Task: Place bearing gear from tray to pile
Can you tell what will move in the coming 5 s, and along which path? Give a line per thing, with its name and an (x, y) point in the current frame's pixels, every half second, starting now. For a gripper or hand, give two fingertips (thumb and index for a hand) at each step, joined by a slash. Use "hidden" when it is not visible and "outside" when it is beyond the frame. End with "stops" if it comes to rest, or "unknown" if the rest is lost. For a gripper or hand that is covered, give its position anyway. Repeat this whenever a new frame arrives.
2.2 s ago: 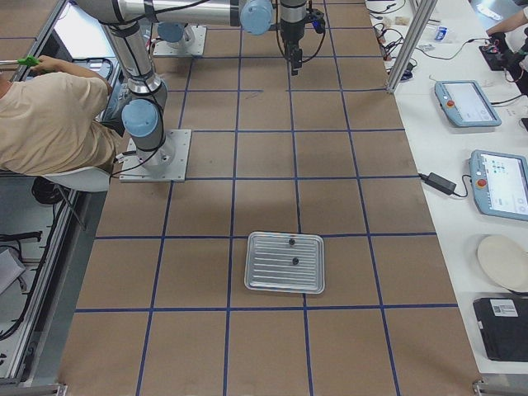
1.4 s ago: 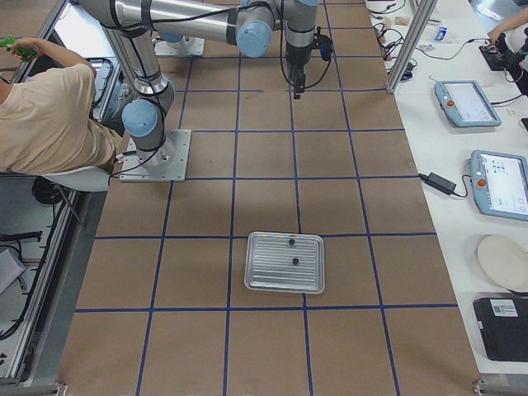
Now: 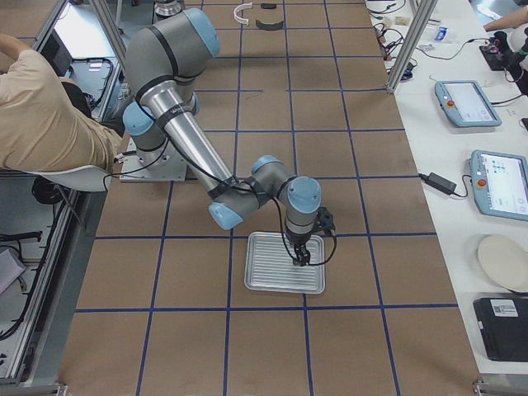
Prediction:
small black bearing gear: (295, 261) hidden hidden hidden hidden hidden hidden hidden hidden (286, 82) (278, 82)
hand on the left: outside outside outside outside (50, 4)/(45, 9) (53, 3)/(49, 8) (59, 2)/(55, 7) (63, 2)/(60, 7) (39, 10)/(36, 15) (7, 20)/(2, 26) outside
robot's right gripper: (292, 240)/(300, 263) (292, 251)/(298, 273) (293, 253)/(299, 273) (293, 255)/(298, 271) (296, 258)/(298, 264) (301, 249)/(303, 255) (311, 206)/(313, 212) (316, 151)/(318, 156) (305, 101)/(305, 104) (282, 74)/(281, 77) (276, 68)/(275, 72)

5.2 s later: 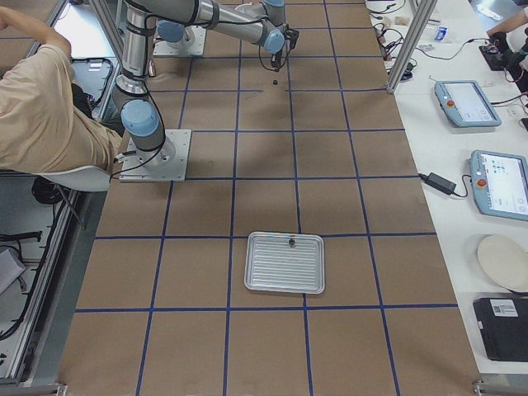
small black bearing gear: (275, 82) hidden hidden (275, 82) (275, 82) (275, 82) (275, 82) (285, 60) (295, 38) (304, 21) hidden
hand on the left: outside outside outside outside outside outside (3, 30)/(1, 35) (15, 36)/(11, 41) (26, 42)/(21, 47) (43, 51)/(36, 56) (73, 68)/(65, 72)
robot's left gripper: outside outside/(290, 4) (293, 18)/(294, 29) (293, 49)/(293, 61) (284, 67)/(283, 78) (278, 76)/(277, 85) (275, 79)/(274, 86) (279, 80)/(278, 83) (295, 58)/(295, 60) (302, 14)/(302, 17) (289, 1)/(289, 3)
robot's right gripper: (281, 68)/(280, 73) (313, 91)/(315, 105) (324, 137)/(334, 153) (310, 184)/(326, 201) (291, 219)/(313, 234) (284, 234)/(308, 244) (283, 235)/(307, 245) (282, 237)/(304, 246) (283, 239)/(302, 247) (287, 241)/(297, 246) (290, 238)/(295, 241)

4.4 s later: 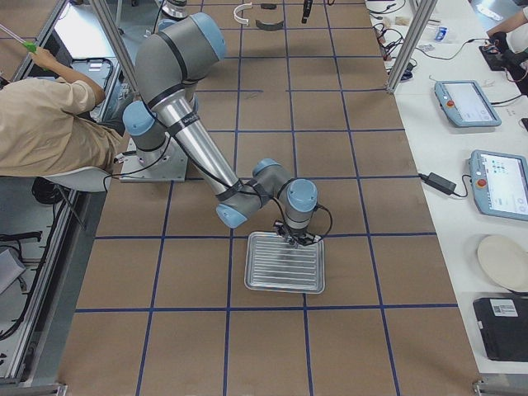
small black bearing gear: (291, 242) (291, 239) (296, 203) (299, 161) (295, 118) (288, 100) (279, 88) (274, 84) (271, 82) stops
hand on the left: (35, 47)/(29, 52) (66, 64)/(59, 68) (92, 83)/(86, 86) (111, 100)/(105, 102) (111, 104)/(104, 107) stops
robot's left gripper: (303, 21)/(303, 24) (292, 1)/(292, 4) (280, 4)/(280, 7) (275, 11)/(275, 13) (272, 17)/(272, 18) (272, 15)/(272, 19) (279, 4)/(279, 11) outside/(291, 5) (294, 8)/(295, 18) (294, 35)/(294, 45) (284, 60)/(284, 71)
robot's right gripper: (285, 240)/(299, 246) (289, 241)/(295, 244) (297, 204)/(302, 208) (298, 155)/(302, 160) (293, 112)/(295, 116) (285, 94)/(286, 97) (275, 84)/(275, 87) (270, 76)/(271, 82) (295, 69)/(298, 84) (289, 52)/(290, 68) (283, 53)/(284, 69)

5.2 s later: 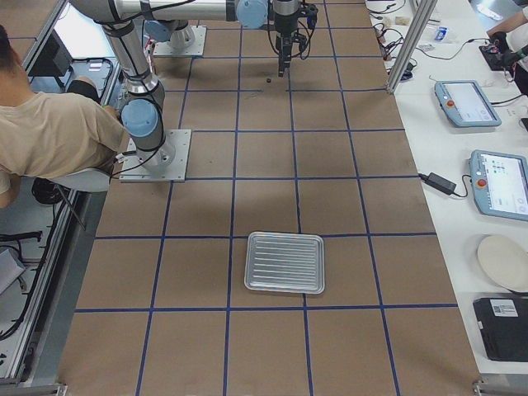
robot's left gripper: (281, 66)/(280, 77) (275, 71)/(274, 82) (274, 75)/(273, 82) (273, 79)/(273, 80) (276, 76)/(276, 76) (273, 76)/(272, 81) (271, 74)/(271, 83) (270, 77)/(270, 83) (278, 72)/(278, 75) (293, 31)/(294, 33) (286, 1)/(285, 3)

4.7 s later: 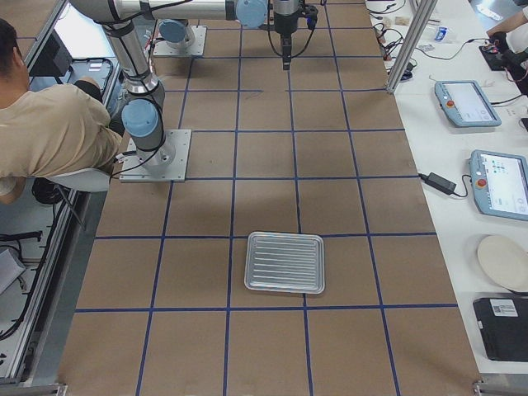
robot's left gripper: (293, 18)/(293, 21) outside (276, 4)/(276, 7) (272, 13)/(271, 15) (271, 14)/(270, 17) (271, 15)/(271, 17) (272, 12)/(271, 18) (276, 5)/(275, 13) outside/(284, 2) outside outside

